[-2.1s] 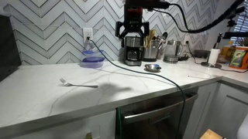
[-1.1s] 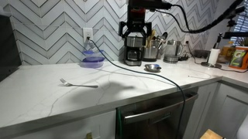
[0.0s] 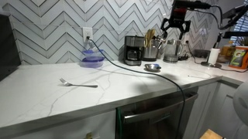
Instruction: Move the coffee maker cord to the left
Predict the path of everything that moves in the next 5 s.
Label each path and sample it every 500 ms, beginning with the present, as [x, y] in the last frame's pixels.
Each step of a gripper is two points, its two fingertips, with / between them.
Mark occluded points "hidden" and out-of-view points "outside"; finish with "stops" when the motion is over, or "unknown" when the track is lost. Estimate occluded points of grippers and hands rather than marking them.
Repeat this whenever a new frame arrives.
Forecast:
gripper: [180, 40]/[165, 39] [180, 40]/[167, 39] [180, 40]/[167, 38] [172, 44]/[160, 41] [166, 50]/[156, 46] [158, 54]/[150, 49] [157, 55]/[149, 49] [150, 58]/[143, 52] [148, 60]/[142, 54] [144, 61]/[141, 57] [141, 60]/[140, 59]

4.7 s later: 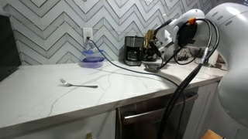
gripper: [142, 61]/[141, 58] [141, 59]/[140, 59] [143, 58]/[143, 58] [145, 57]/[144, 56] [146, 60]/[142, 55] [144, 60]/[140, 55] [141, 61]/[139, 57] [139, 60]/[139, 60] [141, 60]/[140, 60] [147, 60]/[146, 60] [147, 57]/[146, 56]

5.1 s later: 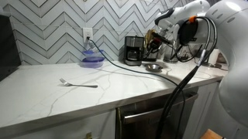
black coffee maker cord: [141, 59] [141, 57] [138, 54] [133, 51] [128, 51] [123, 52] [119, 53] [117, 59] [117, 61] stops
gripper: [148, 57]/[147, 56] [149, 56]/[148, 56] [145, 55]/[145, 54] [141, 52]/[140, 51] [140, 52]/[139, 52] [131, 51]/[131, 51] [125, 53]/[124, 53] [122, 59]/[122, 59] [121, 62]/[120, 61] [122, 62]/[121, 62] [120, 64]/[120, 64]

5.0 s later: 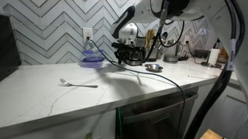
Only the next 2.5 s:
gripper: [120, 64]/[120, 64] [119, 63]/[115, 62] [120, 61]/[111, 59] [127, 56]/[117, 57] [136, 48]/[125, 50] [149, 39]/[138, 41]

